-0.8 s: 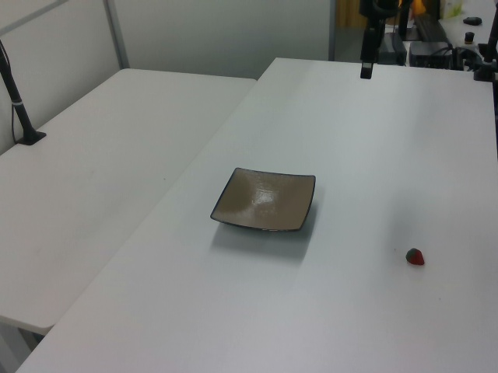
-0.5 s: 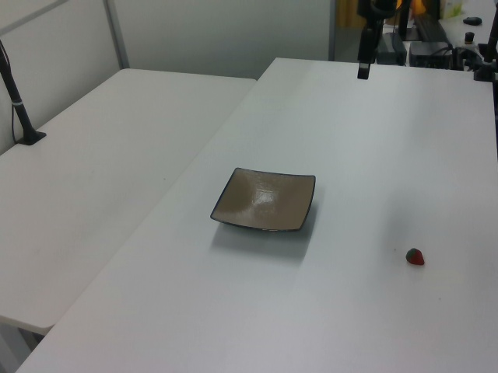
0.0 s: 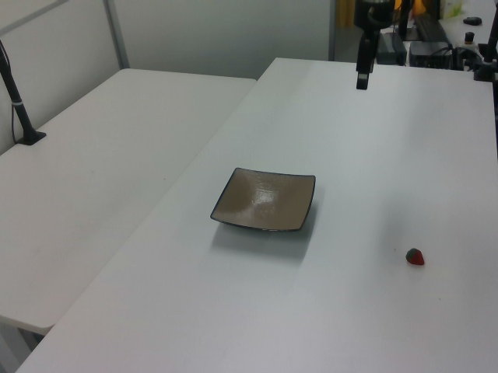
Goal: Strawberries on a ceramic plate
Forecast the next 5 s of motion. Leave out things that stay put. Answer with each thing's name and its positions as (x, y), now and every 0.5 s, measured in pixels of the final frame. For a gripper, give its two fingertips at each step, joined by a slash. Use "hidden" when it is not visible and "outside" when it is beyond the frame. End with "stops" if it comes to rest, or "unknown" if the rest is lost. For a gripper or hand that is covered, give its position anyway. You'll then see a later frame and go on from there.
red strawberry: (415, 256) (415, 256) (415, 256) (415, 256) (415, 256) (415, 256) (415, 256) (415, 258) (410, 260) (400, 255) (381, 239)
gripper: (367, 74)/(362, 90) (379, 106)/(379, 125) (395, 138)/(401, 160) (413, 173)/(426, 198) (412, 203)/(427, 229) (409, 224)/(424, 252) (412, 242)/(427, 271) (416, 253)/(428, 276) (418, 261)/(423, 270) (414, 260)/(417, 265) (394, 245)/(396, 249)

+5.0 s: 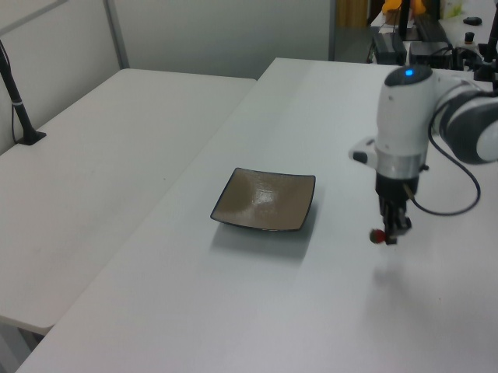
red strawberry: (378, 236) (334, 175) (296, 155) (271, 168) (255, 185) (261, 201) (269, 206) stops
gripper: (391, 241)/(393, 246) (343, 179)/(344, 182) (307, 149)/(306, 152) (279, 179)/(278, 182) (264, 191)/(262, 194) (259, 193)/(256, 200) (262, 179)/(255, 196) (303, 138)/(297, 156) (355, 65)/(347, 81) (381, 58)/(372, 71) (367, 57)/(357, 69)

